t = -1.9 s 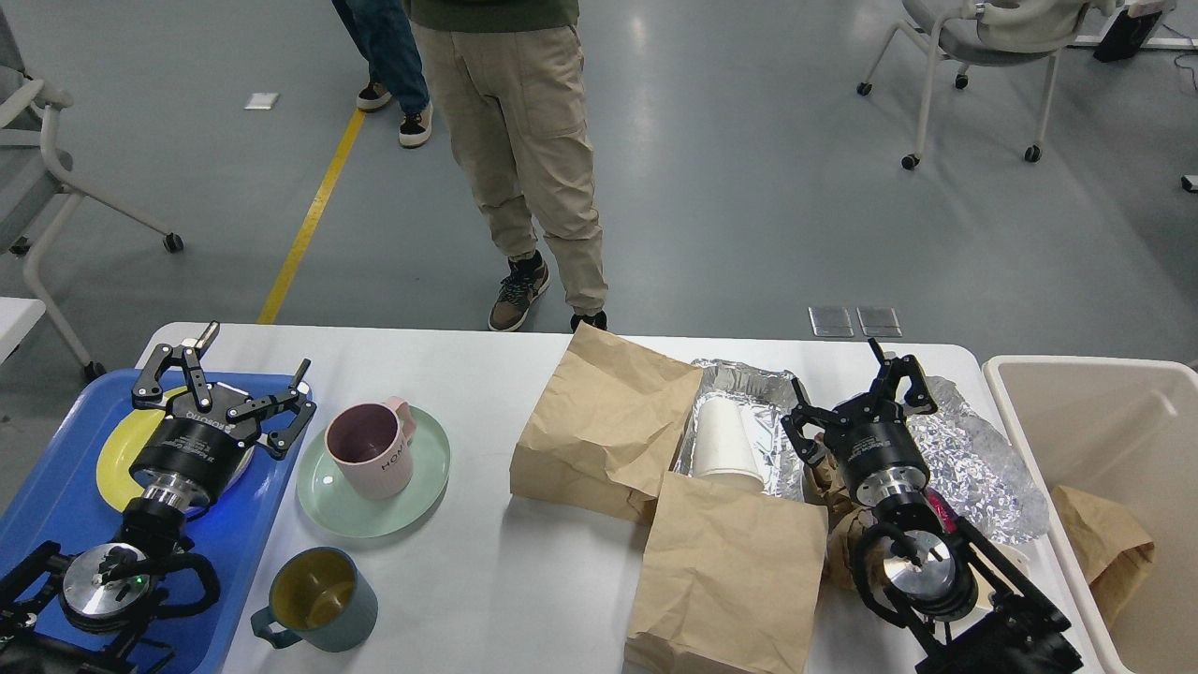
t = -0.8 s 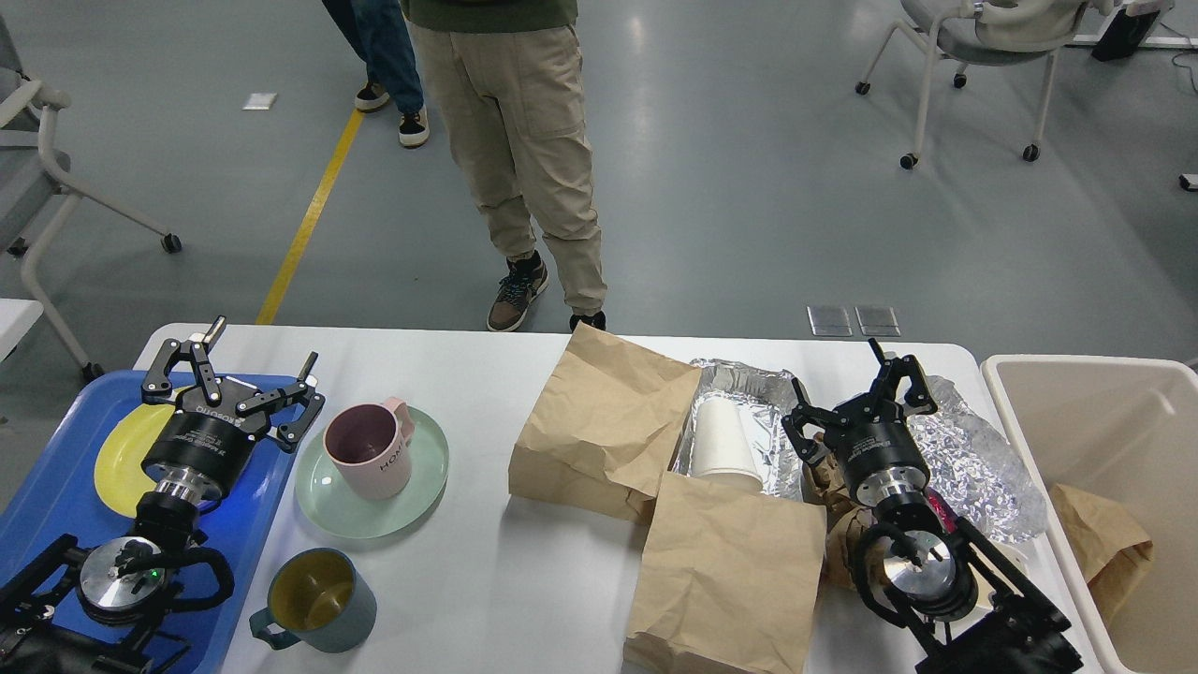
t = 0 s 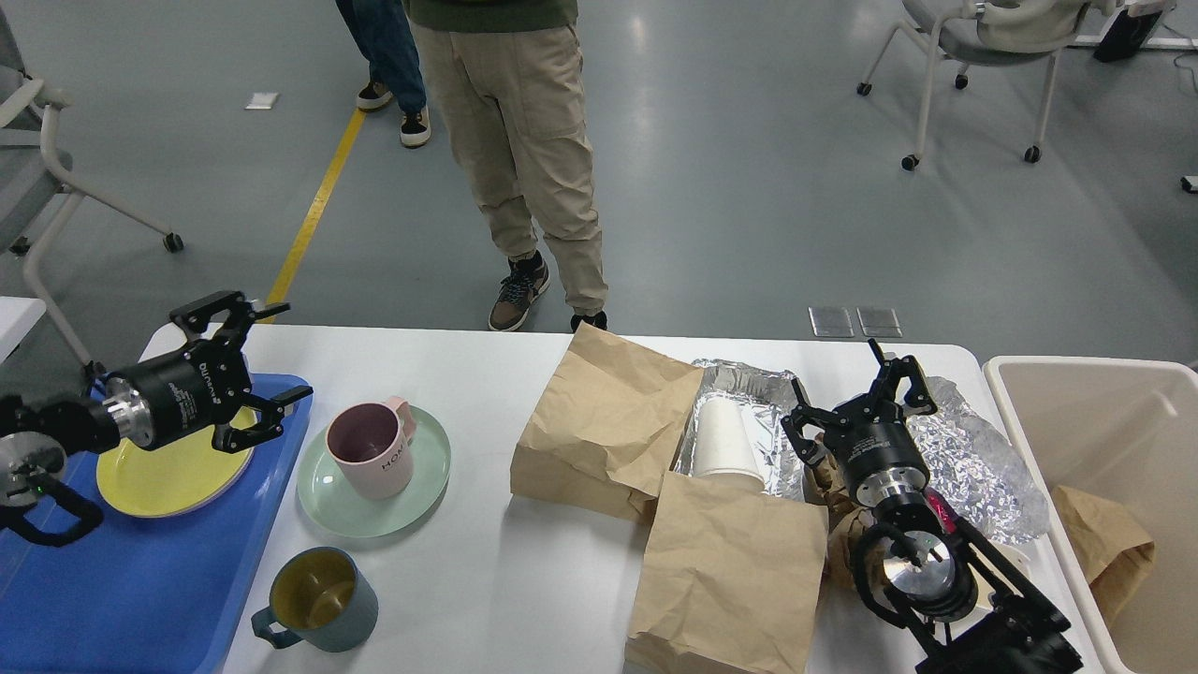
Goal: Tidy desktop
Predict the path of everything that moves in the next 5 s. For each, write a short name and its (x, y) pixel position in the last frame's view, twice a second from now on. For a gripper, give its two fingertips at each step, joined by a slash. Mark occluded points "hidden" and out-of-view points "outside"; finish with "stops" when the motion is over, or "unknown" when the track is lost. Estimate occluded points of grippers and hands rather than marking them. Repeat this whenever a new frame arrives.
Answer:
dark teal mug: (318, 599) (318, 599) (318, 599) (318, 599) (318, 599) (318, 599) (318, 599) (312, 589) (286, 544) (260, 499) (157, 467)
robot's left gripper: (302, 311)/(309, 388) (357, 248)/(273, 277) (417, 372)/(301, 372) (364, 399)/(243, 406) (316, 491)/(206, 493) (337, 581)/(254, 581) (327, 584)/(254, 583) (298, 604)/(285, 604) (263, 597)/(263, 597) (222, 512)/(222, 512) (116, 447)/(116, 447)

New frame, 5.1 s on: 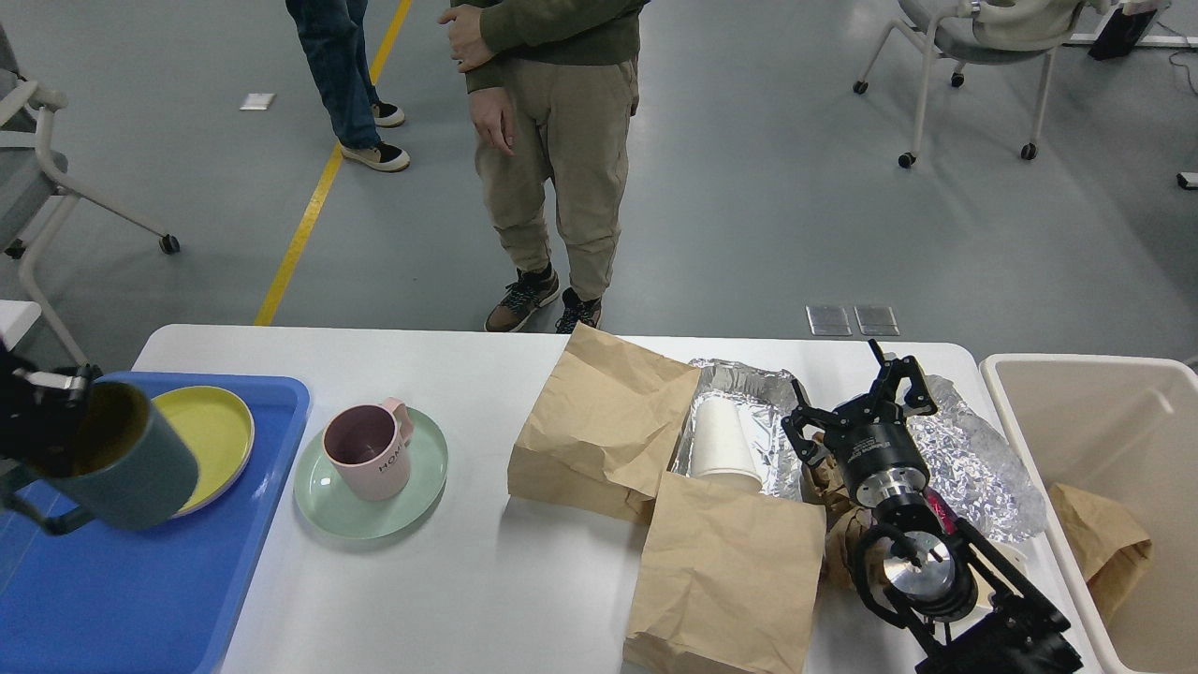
dark teal mug: (118, 459) (4, 557) (19, 575) (28, 581) (37, 597) stops
robot's left gripper: (61, 459)/(61, 459) outside outside outside (5, 575)/outside outside (121, 421)/(15, 443) (318, 374)/(209, 371) (363, 392)/(244, 392) (344, 395)/(244, 411) (314, 425)/(234, 452)

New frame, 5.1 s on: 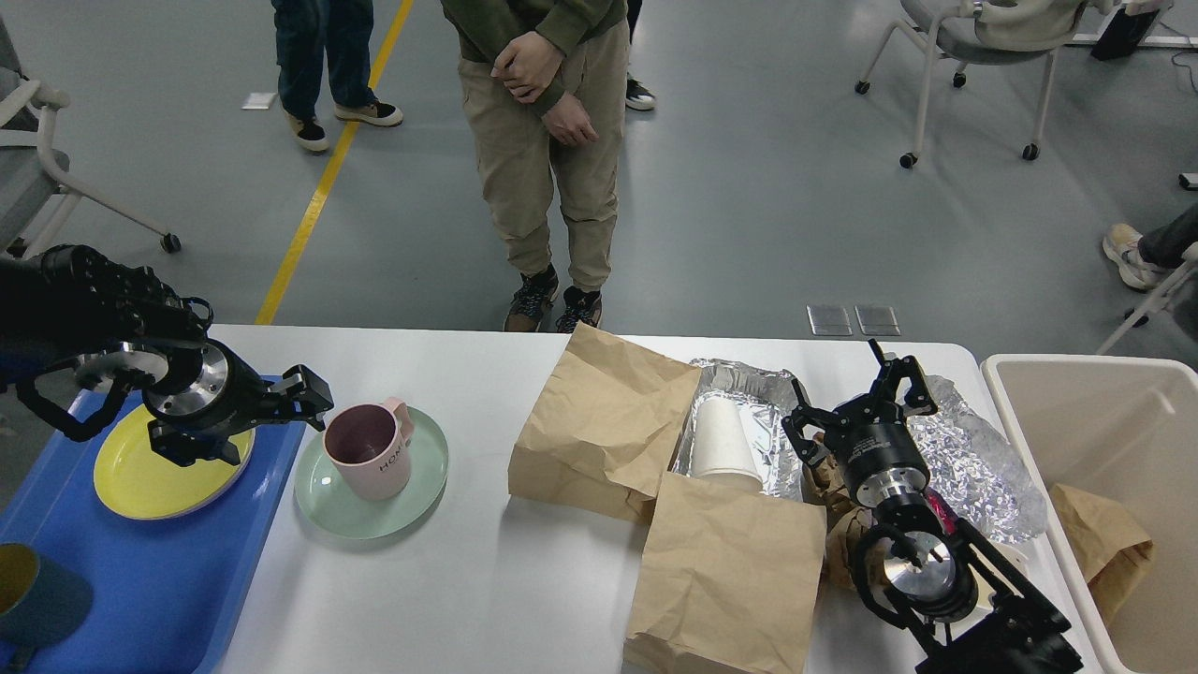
pink mug: (371, 449) (371, 449) (371, 449) (371, 449) (374, 447) (356, 438) (322, 424) (283, 417) (175, 500) (118, 560) (135, 577)
robot's left gripper: (313, 422)/(235, 451) (359, 427)/(291, 458) (362, 435)/(304, 462) (342, 449)/(318, 461) (335, 460)/(335, 460) (337, 455)/(337, 455) (277, 389)/(277, 389) (233, 416)/(233, 416) (100, 512)/(100, 512) (69, 567)/(69, 567) (84, 584)/(84, 584)

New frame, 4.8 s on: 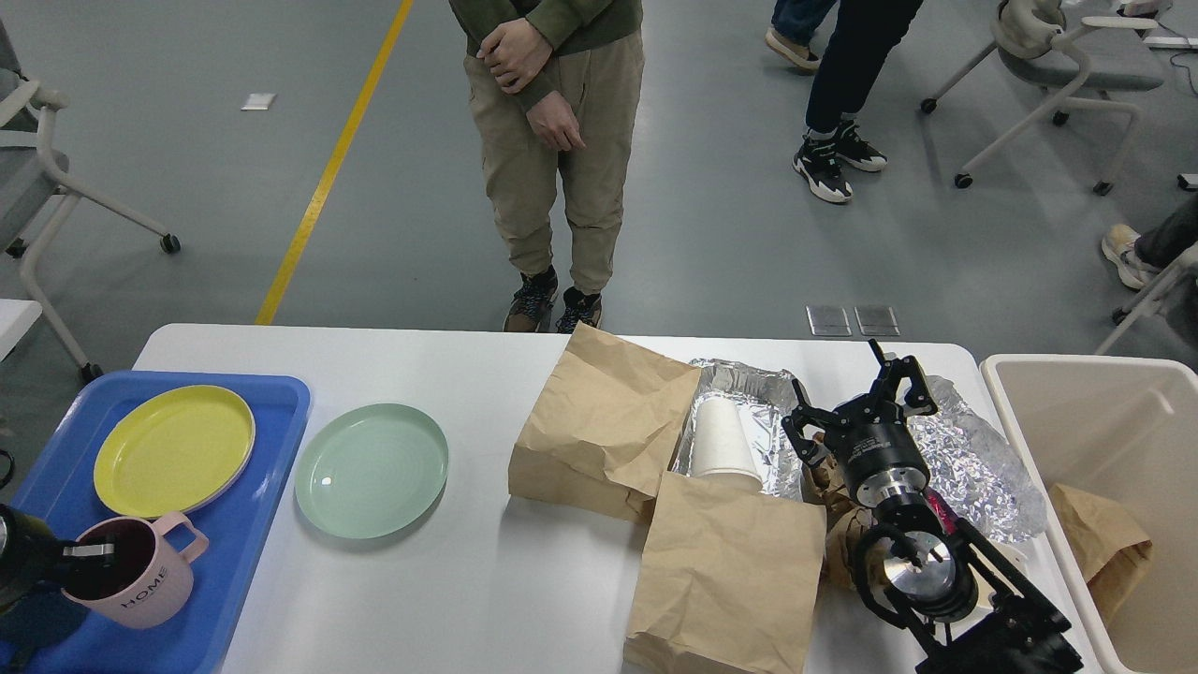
robot's left gripper: (86, 577)/(86, 577) (95, 592)/(95, 592) (109, 592)/(65, 603) (116, 578)/(33, 615) (119, 577)/(37, 615) (119, 467)/(19, 483) (293, 381)/(187, 371) (361, 401)/(244, 402) (366, 437)/(273, 460) (351, 479)/(289, 527) (327, 482)/(278, 538)

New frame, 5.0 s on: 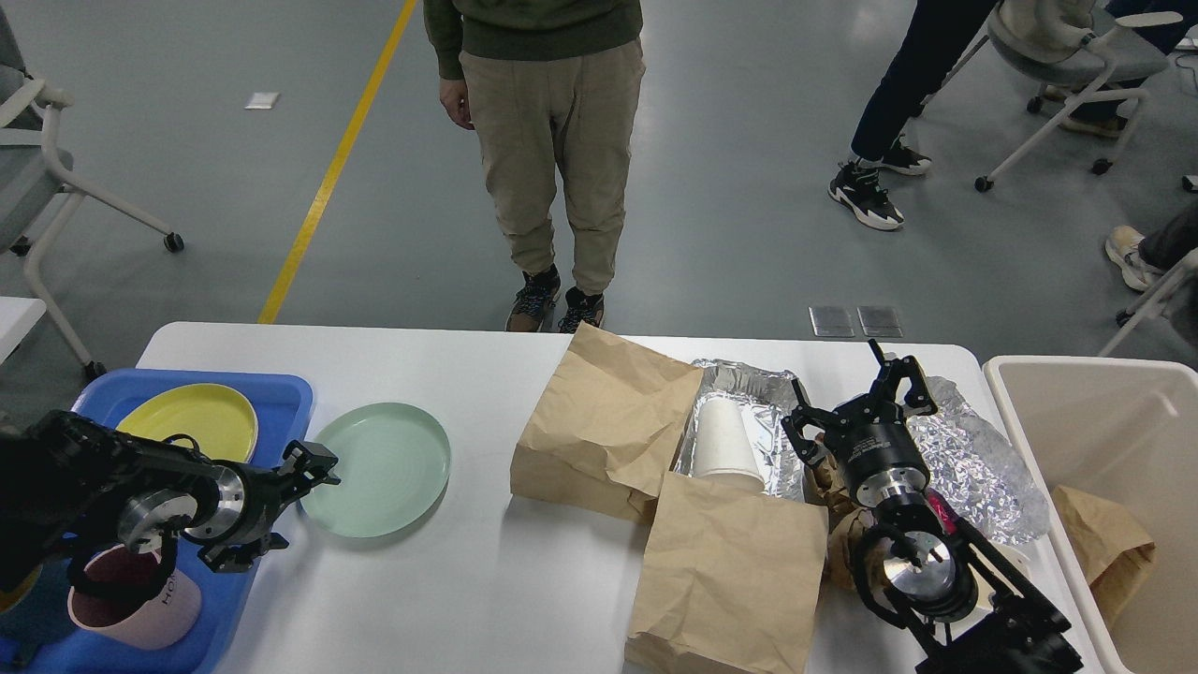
pale green plate: (372, 472) (372, 472) (372, 472) (372, 472) (379, 475) (373, 447) (360, 398) (319, 335) (218, 328) (119, 375) (152, 414)
robot's left gripper: (327, 482)/(278, 538) (336, 498)/(305, 537) (329, 510)/(313, 530) (321, 519)/(311, 532) (323, 531)/(323, 531) (333, 529)/(333, 529) (281, 462)/(281, 462) (233, 394)/(233, 394) (131, 382)/(131, 382) (35, 449)/(35, 449) (85, 483)/(85, 483)

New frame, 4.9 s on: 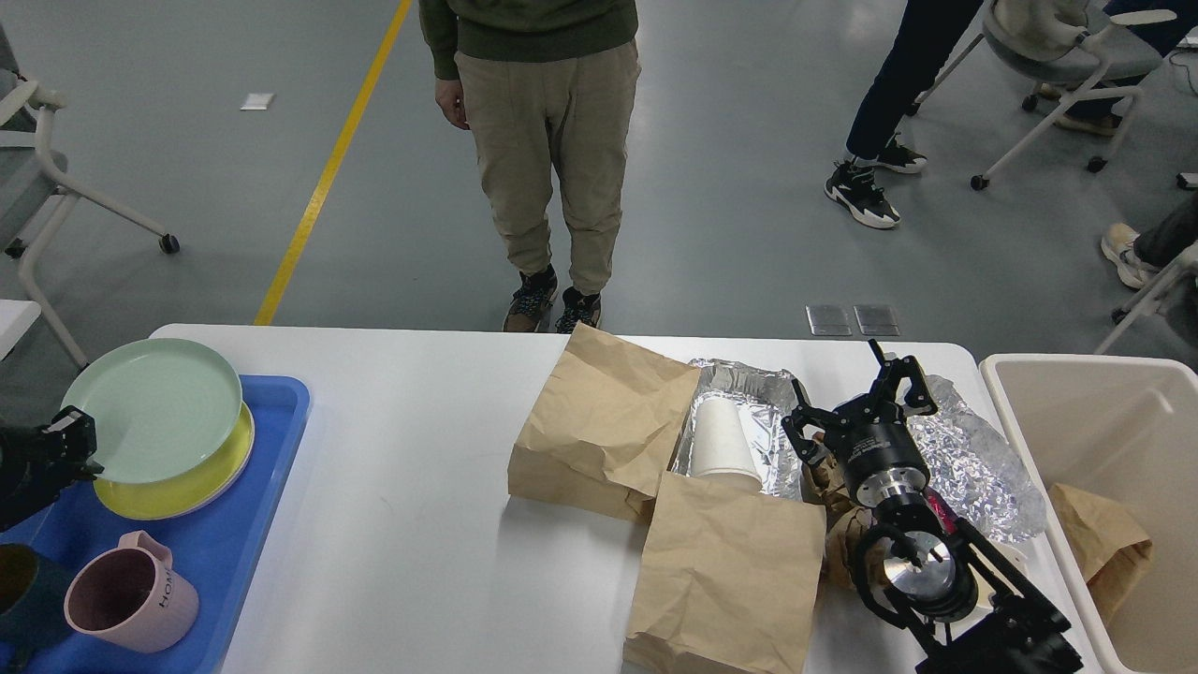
pale green plate: (152, 410) (155, 430) (172, 449) stops
robot's left gripper: (84, 470)/(84, 470) (90, 483)/(82, 492) (106, 455)/(49, 517) (125, 347)/(98, 417) (207, 249)/(249, 317) (155, 247)/(243, 292) (193, 298)/(275, 335) (208, 306)/(288, 344) (219, 287)/(302, 322) (243, 313)/(320, 346) (241, 313)/(319, 344)

